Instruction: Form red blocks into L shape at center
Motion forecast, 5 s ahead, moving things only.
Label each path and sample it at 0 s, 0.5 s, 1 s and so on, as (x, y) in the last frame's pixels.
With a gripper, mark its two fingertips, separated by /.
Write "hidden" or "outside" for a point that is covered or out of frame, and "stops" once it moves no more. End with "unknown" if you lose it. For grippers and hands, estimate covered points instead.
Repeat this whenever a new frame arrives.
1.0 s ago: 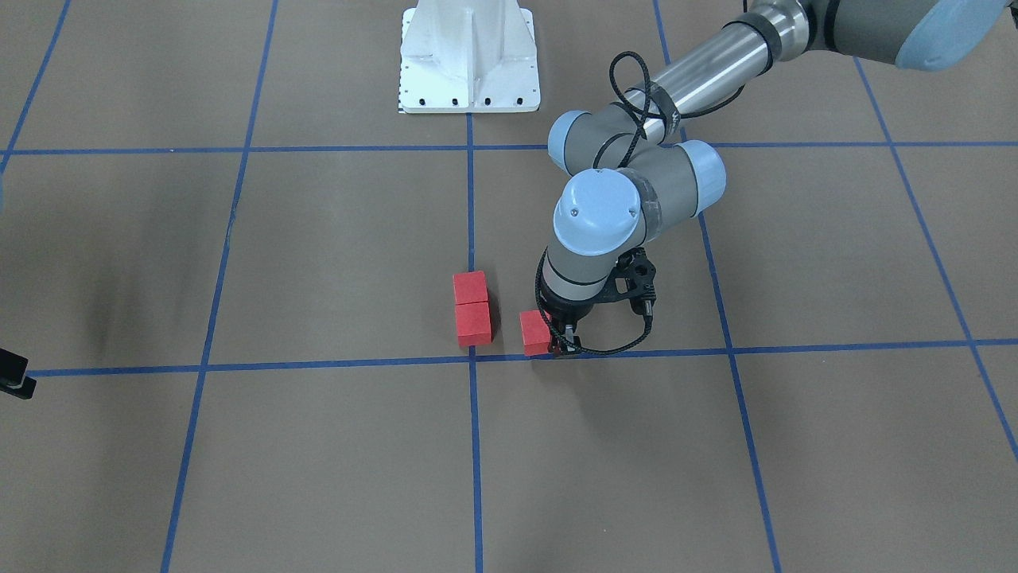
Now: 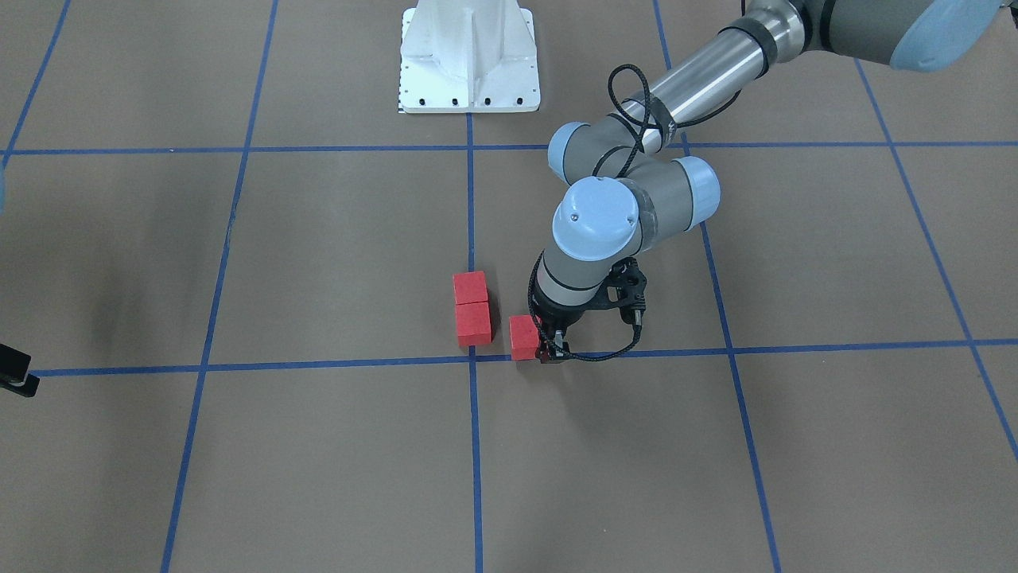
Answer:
red cube: (527, 337) (524, 334) (521, 331) (515, 323) (509, 317) stops
robot's left gripper: (538, 322)/(541, 353) (537, 320)/(541, 351) (533, 316)/(536, 347) (525, 307)/(528, 337) (521, 301)/(524, 332) (520, 301)/(523, 332) (518, 300)/(520, 331) (514, 299)/(517, 331) (513, 284)/(517, 336) (514, 284)/(518, 336) (562, 277)/(560, 336)

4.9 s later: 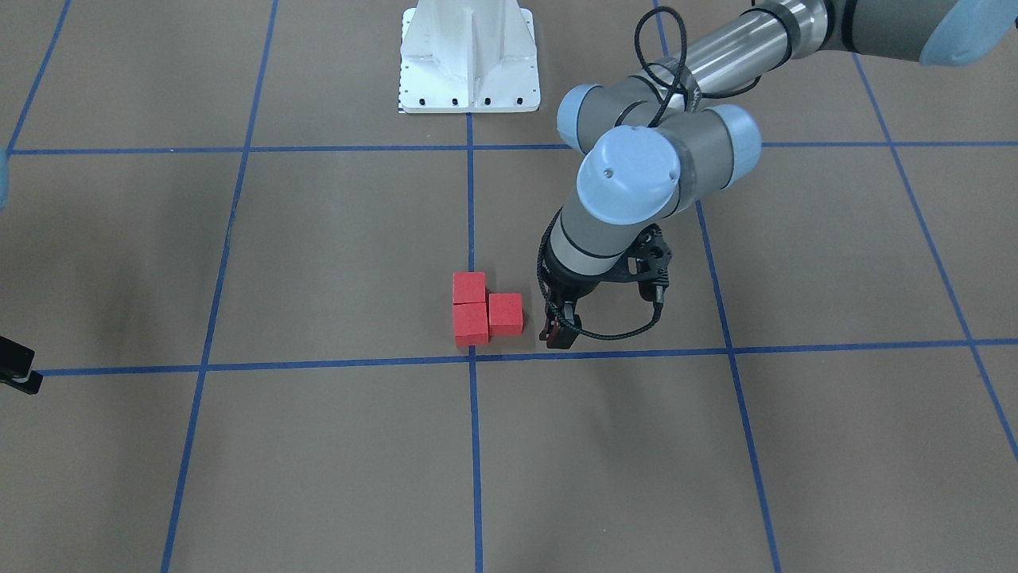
robot's left gripper: (550, 277)/(550, 336) (706, 290)/(683, 341) (931, 281)/(873, 299) outside/(993, 250) outside outside outside stops
robot's right gripper: (37, 388)/outside (4, 388)/outside outside outside outside outside outside outside outside stops

